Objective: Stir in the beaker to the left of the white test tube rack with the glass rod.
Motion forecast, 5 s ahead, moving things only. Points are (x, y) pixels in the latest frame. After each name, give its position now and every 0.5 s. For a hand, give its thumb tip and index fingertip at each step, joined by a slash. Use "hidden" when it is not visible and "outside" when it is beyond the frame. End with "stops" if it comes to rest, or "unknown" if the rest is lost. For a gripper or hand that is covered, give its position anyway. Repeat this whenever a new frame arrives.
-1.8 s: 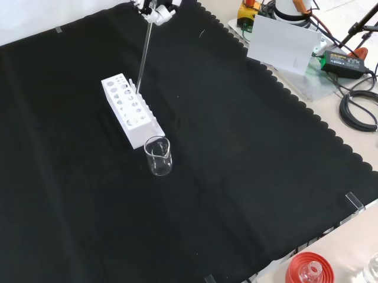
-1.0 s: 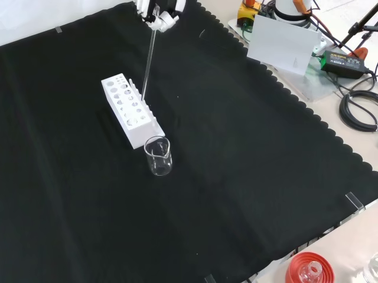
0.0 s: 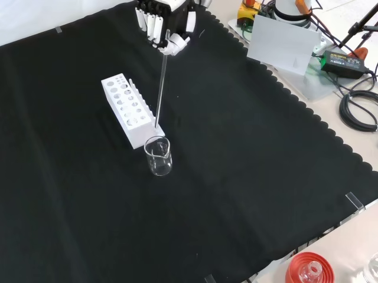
glass rod: (162, 79) (167, 88) (166, 98) (163, 104) (157, 113) (152, 123) (150, 125) (157, 123) (157, 130) (150, 131) (149, 127)
white five-fingered robot hand: (164, 50)/(161, 45) (168, 61)/(165, 56) (166, 72)/(164, 67) (163, 80)/(160, 76) (156, 89)/(154, 86) (151, 101)/(147, 99) (149, 104)/(144, 102) (156, 103)/(153, 101) (157, 110)/(152, 108) (147, 113)/(142, 111) (146, 108)/(141, 106)

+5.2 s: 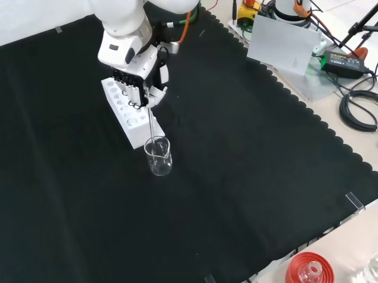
glass rod: (151, 125) (159, 129) (153, 136) (147, 130) (150, 127) (158, 130) (154, 135) (151, 132) (156, 124) (164, 125) (166, 127)
white five-fingered robot hand: (149, 105)/(144, 103) (158, 109)/(154, 107) (152, 116)/(147, 115) (144, 111)/(138, 110) (148, 107)/(143, 105) (157, 111)/(153, 110) (153, 117)/(149, 116) (150, 113)/(146, 112) (155, 105)/(151, 103) (164, 106)/(161, 103) (167, 108)/(164, 105)

